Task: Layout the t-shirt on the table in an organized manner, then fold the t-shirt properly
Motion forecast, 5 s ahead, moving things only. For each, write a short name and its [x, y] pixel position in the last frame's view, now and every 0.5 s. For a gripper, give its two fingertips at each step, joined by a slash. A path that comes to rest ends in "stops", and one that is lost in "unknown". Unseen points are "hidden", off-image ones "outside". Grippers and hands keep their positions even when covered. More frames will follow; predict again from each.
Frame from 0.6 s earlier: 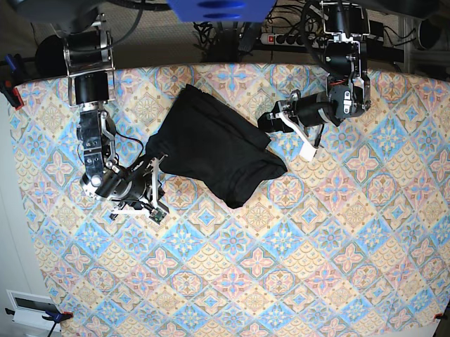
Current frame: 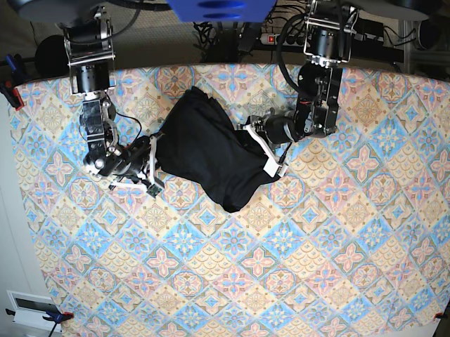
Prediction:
black t-shirt: [210, 149] [210, 156] [210, 161] [210, 161] [206, 161] [178, 162] [135, 168] [121, 171] stops
robot's left gripper: [243, 140]/[239, 139] [236, 170]/[231, 170] [303, 176]/[300, 177] [326, 157]/[323, 158] [326, 158]/[323, 160] [326, 158]/[323, 160] [326, 158]/[322, 160] [325, 158]/[322, 159] [325, 157]/[322, 159] [341, 140]/[339, 140] [386, 77]/[386, 78]
robot's right gripper: [152, 160]/[151, 161] [126, 143]/[125, 144] [197, 152]/[197, 153] [237, 158]/[237, 158] [243, 155]/[243, 155] [197, 155]/[197, 155] [156, 166]/[156, 166] [141, 174]/[141, 174] [139, 162]/[139, 162] [106, 116]/[106, 116] [89, 55]/[89, 55]

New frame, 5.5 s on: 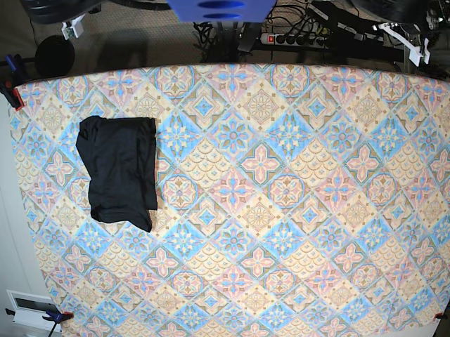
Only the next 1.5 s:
robot's left gripper: [384, 26]/[383, 26] [337, 13]/[336, 13] [302, 23]/[301, 23] [277, 32]/[277, 32]
robot's right gripper: [100, 3]/[100, 3] [135, 0]/[135, 0] [151, 6]/[151, 6] [136, 13]/[136, 13]

